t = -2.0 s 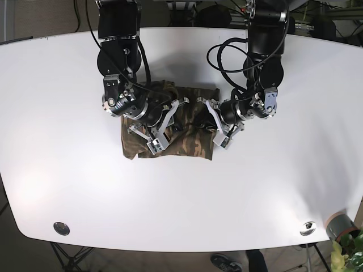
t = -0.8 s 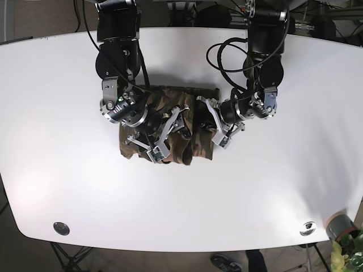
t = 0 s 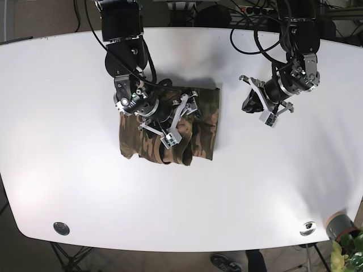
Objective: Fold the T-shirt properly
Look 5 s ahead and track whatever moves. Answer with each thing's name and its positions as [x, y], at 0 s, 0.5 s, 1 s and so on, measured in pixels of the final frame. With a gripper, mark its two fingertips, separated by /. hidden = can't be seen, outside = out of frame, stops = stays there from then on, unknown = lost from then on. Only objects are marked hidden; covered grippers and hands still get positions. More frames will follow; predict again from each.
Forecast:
robot's left gripper: [248, 112]/[246, 111] [219, 115]/[218, 114] [216, 117]/[215, 116] [215, 116]/[213, 115] [244, 116]/[243, 115] [250, 104]/[249, 103] [238, 114]/[237, 113] [224, 113]/[223, 112] [224, 112]/[223, 111] [224, 107]/[223, 106] [221, 113]/[219, 111]
robot's right gripper: [199, 117]/[176, 130] [190, 122]/[188, 123] [205, 125]/[203, 126] [214, 116]/[209, 119] [216, 130]/[198, 141] [211, 156]/[183, 165] [187, 154]/[175, 157] [193, 153]/[191, 153] [213, 150]/[212, 150] [220, 148]/[200, 156] [186, 167]/[159, 167]

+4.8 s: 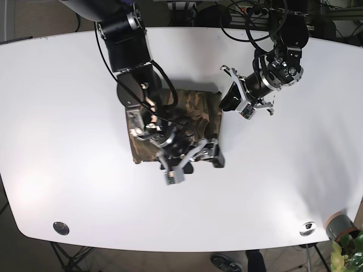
camouflage T-shirt: [174, 125] [174, 125] [174, 126] [176, 128] [179, 130] [181, 129] [181, 128] [180, 129] [192, 126] [202, 125] [204, 125]
robot's left gripper: [225, 109]/[224, 108] [202, 116]/[199, 113] [202, 111]/[194, 103] [221, 127]/[214, 120] [223, 148]/[216, 142] [237, 162]/[228, 156] [210, 130]/[202, 122] [214, 132]/[206, 126] [224, 132]/[216, 124] [218, 107]/[210, 98] [226, 105]/[217, 98]
robot's right gripper: [222, 163]/[194, 167] [159, 165]/[145, 165] [146, 155]/[138, 155] [141, 149]/[132, 149] [136, 126]/[128, 127] [138, 129]/[129, 130] [136, 127]/[127, 128] [151, 103]/[142, 104] [159, 120]/[149, 122] [190, 144]/[181, 148] [194, 146]/[185, 148]

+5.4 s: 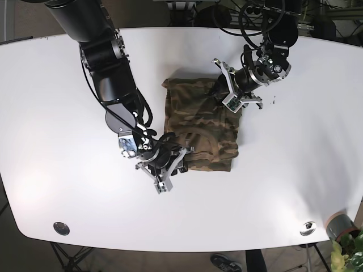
camouflage T-shirt: [202, 124] [202, 124] [202, 124] [202, 124] [205, 125] [216, 129] [280, 132] [330, 118] [361, 96] [362, 92] [362, 92]
black printed T-shirt: hidden hidden hidden hidden hidden hidden hidden hidden hidden [202, 230] [183, 169]
robot's left gripper: [220, 99]/[212, 91] [220, 108]/[212, 100] [221, 145]/[206, 135] [213, 159]/[187, 151] [212, 143]/[188, 137] [220, 140]/[198, 132] [287, 135]/[267, 127] [335, 121]/[316, 114] outside/[351, 95] outside/[357, 125] [354, 154]/[334, 149]
robot's right gripper: [185, 169]/[177, 171] [176, 186]/[166, 187] [142, 180]/[133, 180] [128, 172]/[118, 172] [126, 172]/[117, 171] [127, 172]/[118, 171] [127, 171]/[118, 170] [129, 160]/[120, 159] [127, 156]/[118, 156] [127, 148]/[117, 147] [128, 136]/[119, 136]

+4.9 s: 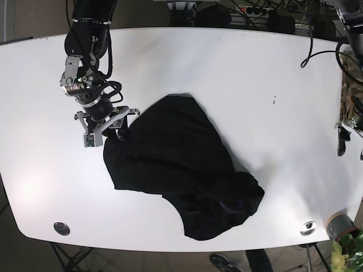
camouflage T-shirt: [362, 92] [362, 92] [362, 92] [362, 92] [362, 98] [361, 129] [361, 154] [361, 171] hidden hidden hidden
black printed T-shirt: [183, 169] [185, 169] [188, 169] [188, 169] [188, 170] [188, 172] [199, 160] [216, 141] [233, 126] stops
robot's left gripper: [361, 151]/[341, 147] [313, 144]/[290, 135] [293, 138]/[269, 130] [226, 133]/[204, 118] [193, 116]/[176, 99] [189, 112]/[185, 108] [214, 98]/[213, 97] [263, 86]/[262, 86] [284, 84]/[283, 83] stops
robot's right gripper: [125, 139]/[116, 138] [149, 126]/[136, 128] [150, 136]/[132, 139] [144, 143]/[128, 146] [120, 151]/[103, 152] [117, 155]/[100, 155] [138, 164]/[122, 165] [168, 168]/[152, 169] [187, 159]/[171, 160] [201, 146]/[178, 149] [197, 140]/[186, 142]

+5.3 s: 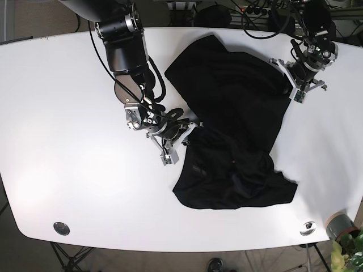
black printed T-shirt: [233, 124] [215, 141] [197, 159] [173, 177] [125, 194] [113, 213] [189, 222] [231, 202] [216, 192] stops
robot's left gripper: [285, 90]/[284, 90] [291, 103]/[290, 103] [300, 135]/[299, 135] [323, 202]/[322, 202] [307, 230]/[306, 230] [300, 207]/[298, 206] [316, 180]/[315, 180] [306, 168]/[296, 164] [287, 155]/[271, 150] [287, 162]/[272, 163] [282, 165]/[268, 166]
robot's right gripper: [191, 141]/[189, 142] [162, 161]/[160, 161] [129, 188]/[127, 188] [90, 250]/[87, 250] outside outside outside [180, 261]/[177, 262] [173, 225]/[171, 226] [166, 220]/[164, 221] [163, 216]/[161, 217]

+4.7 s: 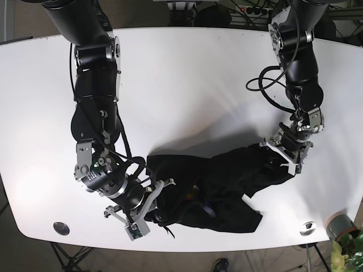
black printed T-shirt: [214, 190] [211, 190] [206, 190] [205, 186] [202, 198] [224, 230] [222, 219] [217, 177] [215, 157] [214, 141] [214, 129]
robot's left gripper: [283, 165]/[268, 165] [279, 165]/[264, 166] [267, 159]/[266, 159] [284, 151]/[282, 150] [312, 191]/[310, 191] [362, 246]/[361, 247] outside [347, 180]/[346, 180] [340, 135]/[339, 135] [340, 109]/[339, 109] [342, 97]/[341, 97]
robot's right gripper: [164, 217]/[161, 218] [161, 215]/[159, 216] [151, 216]/[149, 217] [125, 217]/[123, 218] [107, 241]/[105, 241] outside [88, 263]/[86, 263] [89, 188]/[86, 188] [97, 139]/[95, 139] [100, 111]/[98, 111] [103, 101]/[93, 101]

